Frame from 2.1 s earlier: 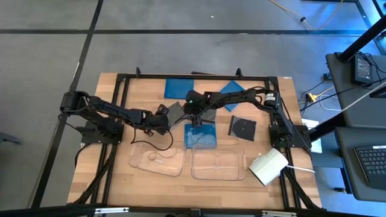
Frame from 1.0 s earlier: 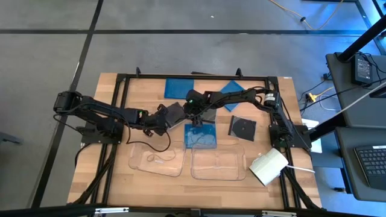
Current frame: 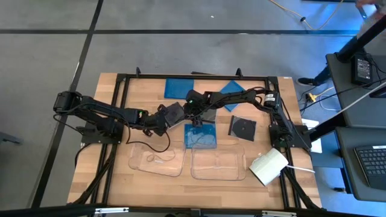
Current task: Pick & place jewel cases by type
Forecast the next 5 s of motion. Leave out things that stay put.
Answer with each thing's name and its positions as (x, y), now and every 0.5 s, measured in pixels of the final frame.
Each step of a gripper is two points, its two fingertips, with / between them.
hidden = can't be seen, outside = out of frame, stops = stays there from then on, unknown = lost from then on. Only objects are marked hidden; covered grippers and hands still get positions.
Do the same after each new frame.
clear plastic tray: (218, 162) (219, 164) (220, 169) stops
robot's left gripper: (166, 117)/(166, 118) (169, 118)/(168, 119) (180, 115)/(180, 116) stops
robot's right gripper: (187, 124)/(186, 119) (187, 125)/(186, 120) (185, 134)/(183, 129) (185, 133)/(183, 128) (186, 131)/(185, 126) (193, 118)/(191, 113) (192, 114)/(191, 108) (189, 106)/(187, 101) (185, 106)/(181, 101) stops

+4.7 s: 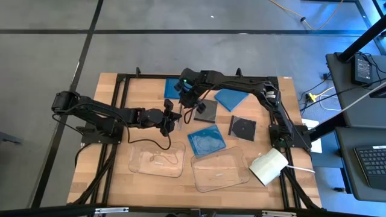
robot's left gripper: (181, 116)/(181, 116) (181, 116)/(181, 116) (181, 116)/(181, 116) (180, 114)/(180, 114) (179, 111)/(179, 111) (174, 105)/(174, 105) (171, 105)/(174, 111) (169, 110)/(173, 117) (172, 112)/(176, 119) stops
robot's right gripper: (184, 108)/(179, 104) (184, 108)/(180, 103) (184, 109)/(180, 105) (186, 109)/(184, 107) stops

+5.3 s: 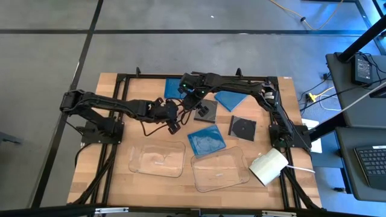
black jewel case: (183, 112) (183, 112) (180, 110) (168, 104) (165, 119) (165, 138) (163, 147) (162, 154) (161, 158) stops
robot's left gripper: (174, 113)/(177, 116) (175, 114)/(176, 115) (175, 113)/(175, 114) (158, 103)/(159, 104) (150, 117)/(151, 117) (150, 143)/(151, 143) (148, 155)/(148, 155) (149, 153)/(150, 154) (146, 156)/(149, 158) (145, 155)/(148, 158) (139, 112)/(143, 115)
robot's right gripper: (187, 109)/(187, 108) (188, 109)/(187, 107) (193, 103)/(190, 97) (197, 93)/(195, 86) (198, 89)/(198, 82) (199, 88)/(199, 81) (198, 87)/(198, 81) (195, 85)/(196, 79) (195, 85)/(196, 79) (195, 85)/(196, 79) (192, 84)/(193, 77)

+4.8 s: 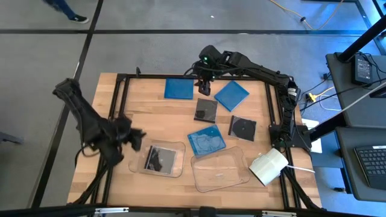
blue disc case: (206, 141) (206, 141) (206, 141) (206, 141) (206, 141) (206, 141) (206, 141) (206, 141) (206, 141) (204, 141) (199, 136)
robot's left gripper: (143, 130)/(146, 133) (138, 95)/(143, 98) (150, 82)/(155, 86) (172, 82)/(175, 86) (189, 100)/(190, 105) (188, 110)/(188, 115) (189, 110)/(188, 115) (188, 111)/(188, 116) (185, 117)/(184, 122) (183, 119)/(182, 124) (182, 119)/(181, 124)
robot's right gripper: (195, 85)/(196, 78) (186, 83)/(187, 76) (191, 82)/(193, 77) (197, 84)/(200, 79) (205, 116)/(205, 110) (215, 127)/(217, 121) (218, 127)/(219, 121) (217, 135)/(217, 128) (217, 138)/(217, 131) (215, 133)/(215, 127) (209, 126)/(210, 120)

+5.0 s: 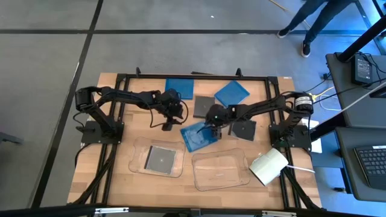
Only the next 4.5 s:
blue disc case: (199, 136) (197, 129) (197, 126) (196, 124) stops
black jewel case: (204, 107) (203, 101) (203, 98) (203, 95) stops
robot's left gripper: (182, 119)/(181, 124) (178, 116)/(176, 120) (179, 117)/(177, 122) (185, 116)/(185, 120) (185, 115)/(186, 117) (185, 119)/(186, 120) (186, 111)/(187, 113) (183, 106)/(185, 109) (184, 113)/(185, 115) (185, 117)/(186, 119)
robot's right gripper: (209, 126)/(210, 120) (207, 119)/(209, 114) (205, 112)/(207, 107) (211, 120)/(210, 114) (209, 127)/(209, 121) (207, 130)/(206, 124) (206, 130)/(205, 123) stops

